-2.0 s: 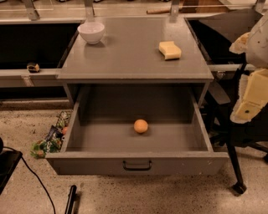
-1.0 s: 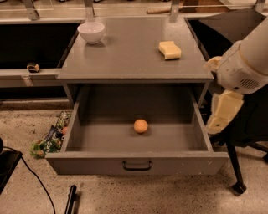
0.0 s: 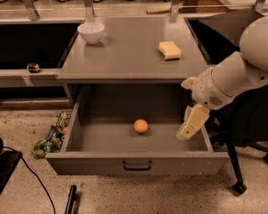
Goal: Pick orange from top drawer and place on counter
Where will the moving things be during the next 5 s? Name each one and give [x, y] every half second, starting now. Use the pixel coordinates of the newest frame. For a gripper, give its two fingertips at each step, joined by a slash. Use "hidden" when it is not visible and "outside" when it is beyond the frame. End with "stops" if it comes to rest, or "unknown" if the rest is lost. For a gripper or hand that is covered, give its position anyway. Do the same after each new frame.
robot gripper: [178, 137]/[182, 84] [173, 133]/[180, 86] [168, 130]/[178, 89] [158, 132]/[171, 93] [151, 134]/[165, 96] [145, 136]/[159, 99] [142, 137]/[154, 101] [139, 137]/[151, 102] [136, 137]/[146, 106] [134, 135]/[141, 112] [134, 131]/[137, 119]

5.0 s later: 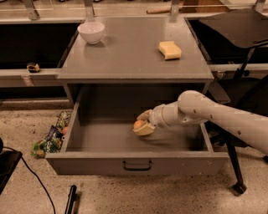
orange: [141, 126] [146, 121] [158, 112] [156, 108] [149, 93] [141, 83] [139, 77] [136, 66] [133, 54] [131, 57] [132, 58]
robot gripper: [134, 131]/[137, 119] [140, 126]/[143, 112] [152, 118]/[155, 102] [149, 114]/[152, 98] [142, 101]/[144, 84] [134, 91]/[135, 73] [132, 85]/[134, 67] [128, 72]/[132, 56] [125, 59]/[131, 46] [123, 60]/[131, 49] [124, 59]/[132, 50]

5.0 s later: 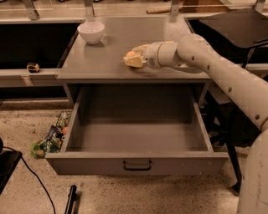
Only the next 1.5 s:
robot gripper: [124, 59]/[132, 50] [126, 58]/[134, 49] [124, 61]/[139, 46] [122, 65]/[143, 44]

